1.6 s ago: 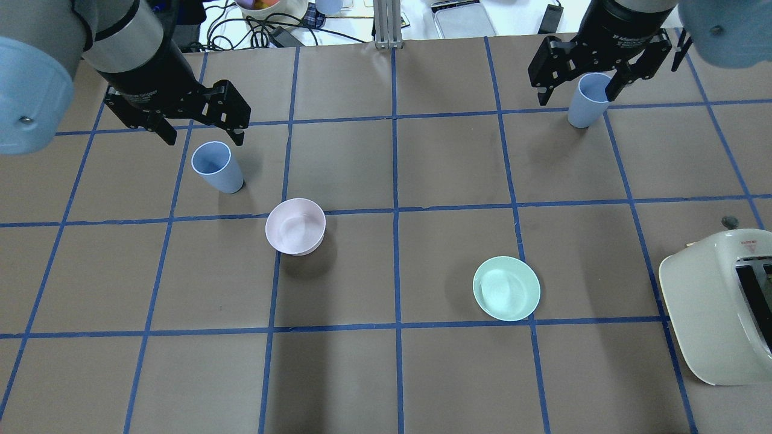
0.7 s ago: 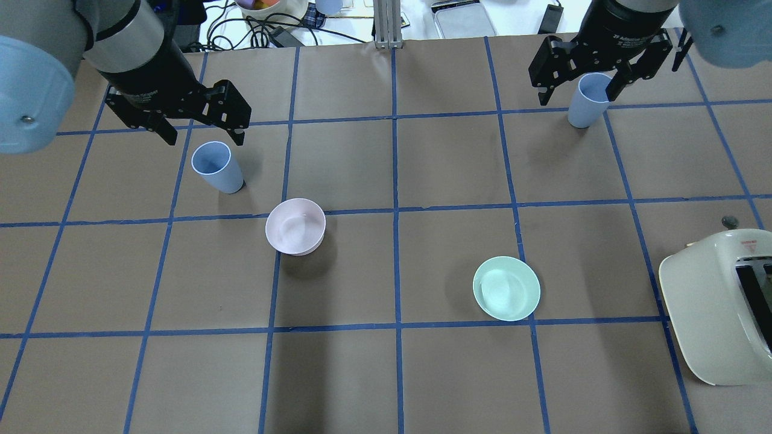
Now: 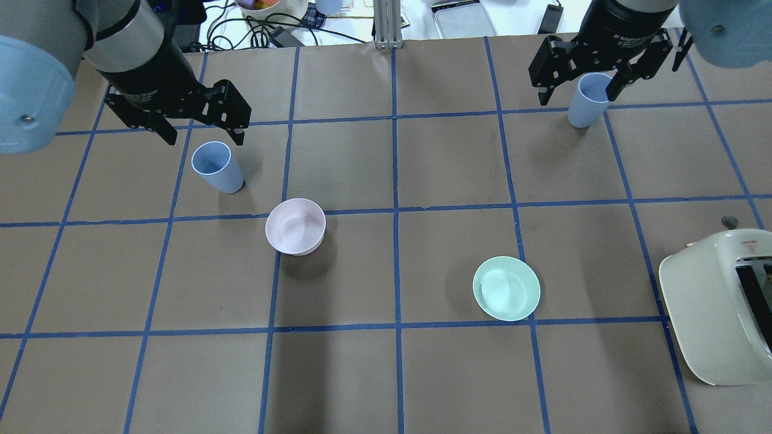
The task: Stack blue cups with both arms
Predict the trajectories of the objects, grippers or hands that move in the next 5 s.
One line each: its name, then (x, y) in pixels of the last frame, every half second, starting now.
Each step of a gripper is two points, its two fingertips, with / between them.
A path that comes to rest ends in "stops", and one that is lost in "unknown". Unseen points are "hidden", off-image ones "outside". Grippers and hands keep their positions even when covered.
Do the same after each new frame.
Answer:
blue cup: (218, 166) (218, 166) (218, 166) (219, 168) (220, 173) (247, 158) (354, 174) (391, 194) (394, 200) (398, 206) (399, 209)
robot's left gripper: (177, 138)/(238, 138) (197, 126)/(250, 126) (196, 139)/(242, 136) (212, 164)/(250, 160) (231, 169)/(238, 168) (260, 147)/(262, 147) (372, 164)/(374, 164) (410, 192)/(412, 191) (409, 202)/(411, 202) (385, 186)/(418, 182) (304, 135)/(359, 132)
robot's right gripper: (544, 100)/(606, 96) (544, 100)/(606, 96) (544, 100)/(606, 96) (544, 101)/(606, 97) (544, 101)/(606, 97) (544, 101)/(606, 97) (544, 101)/(606, 98) (545, 101)/(607, 98) (545, 101)/(607, 98) (547, 96)/(609, 92) (584, 78)/(644, 78)

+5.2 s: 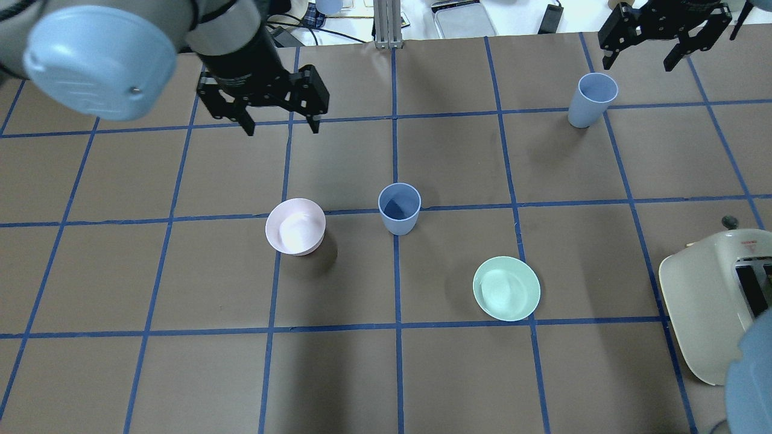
blue cup: (591, 100) (591, 100) (591, 100) (591, 100) (592, 97) (593, 92) (535, 84) (453, 118) (413, 161) (404, 173) (404, 175)
robot's left gripper: (256, 131)/(315, 128) (181, 167)/(245, 165) (169, 169)/(234, 168) (169, 164)/(233, 163) stops
robot's right gripper: (607, 65)/(664, 66) (615, 54)/(660, 54) (608, 76)/(647, 76) (604, 93)/(633, 93) (610, 92)/(619, 92) (616, 84)/(617, 84) (571, 67)/(572, 67) (469, 113)/(470, 113) (428, 164)/(430, 164) (427, 163)/(429, 163) (427, 170)/(429, 170)

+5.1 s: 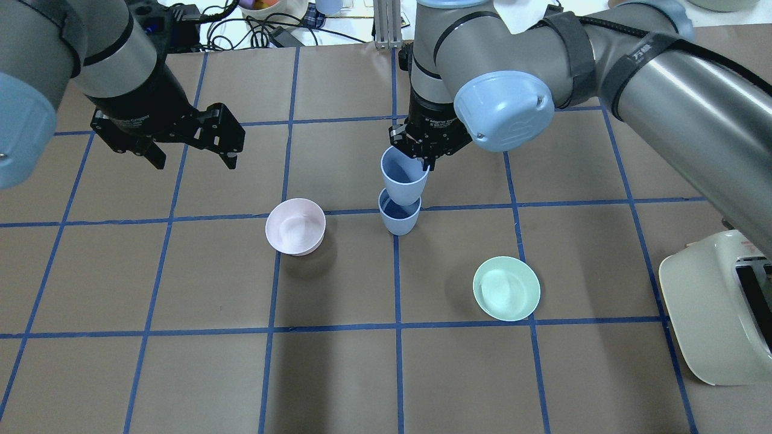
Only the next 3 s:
blue cup: (404, 175) (403, 190) (401, 196) stops
robot's left gripper: (166, 163)/(231, 162) (166, 163)/(231, 163) (166, 164)/(231, 163) (167, 164)/(232, 163) (184, 165)/(247, 162) stops
robot's right gripper: (427, 172)/(429, 172) (423, 180)/(426, 180) (423, 161)/(451, 161) (502, 99)/(554, 100) (545, 80)/(604, 80) (540, 88)/(603, 87) (541, 94)/(605, 94)

